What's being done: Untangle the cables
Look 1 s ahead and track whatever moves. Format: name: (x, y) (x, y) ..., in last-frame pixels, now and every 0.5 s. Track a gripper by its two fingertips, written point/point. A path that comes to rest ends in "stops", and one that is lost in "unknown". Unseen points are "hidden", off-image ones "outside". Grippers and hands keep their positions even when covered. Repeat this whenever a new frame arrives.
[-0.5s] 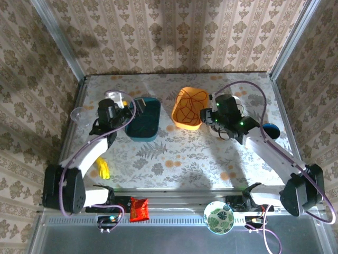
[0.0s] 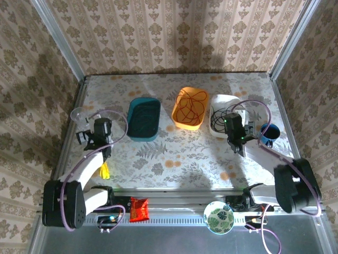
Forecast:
robot's left gripper: (81, 132)/(101, 126) (95, 123)/(114, 121) (98, 123)/(116, 121)
robot's right gripper: (233, 123)/(249, 123) (232, 116)/(251, 118) (227, 116)/(245, 116)

